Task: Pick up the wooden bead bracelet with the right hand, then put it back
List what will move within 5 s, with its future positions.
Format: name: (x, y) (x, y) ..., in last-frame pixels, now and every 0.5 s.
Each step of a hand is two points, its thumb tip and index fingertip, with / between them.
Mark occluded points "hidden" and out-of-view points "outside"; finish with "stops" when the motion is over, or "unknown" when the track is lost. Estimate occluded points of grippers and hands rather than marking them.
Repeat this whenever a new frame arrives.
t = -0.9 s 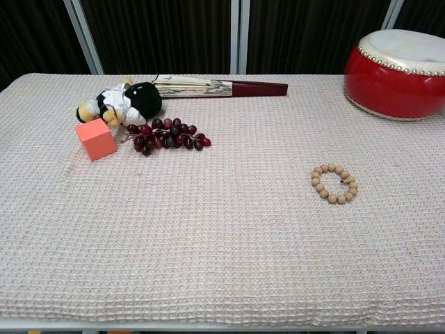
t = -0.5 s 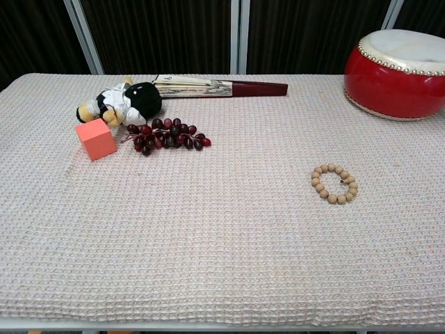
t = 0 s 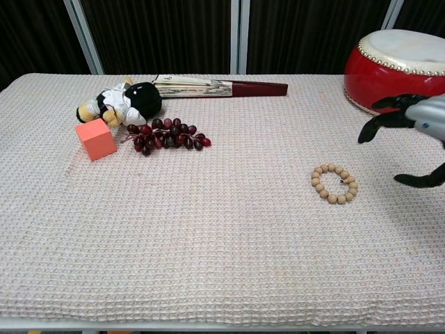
wooden bead bracelet: (334, 184) (334, 184) (334, 184) (335, 176) (339, 143) (337, 118) (326, 108) (322, 106) (322, 105) (323, 106) (323, 109)
black and silver robot hand: (395, 177)/(360, 141) (356, 205)/(341, 190) (353, 199)/(341, 187) (352, 188)/(342, 184) (355, 140)/(337, 149) (356, 95)/(336, 104) (348, 82)/(327, 86) (344, 86)/(318, 87) (348, 93)/(314, 88) (348, 87)/(310, 90) (344, 82)/(317, 97)

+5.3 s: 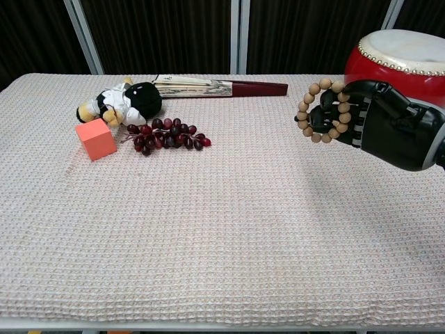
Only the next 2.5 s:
wooden bead bracelet: (324, 111) (321, 109) (316, 99) (338, 98) (332, 185) (334, 191)
black and silver robot hand: (343, 90)/(325, 102) (343, 90)/(318, 99) (339, 81)/(304, 88) (350, 79)/(323, 90) (351, 148)/(341, 149) outside

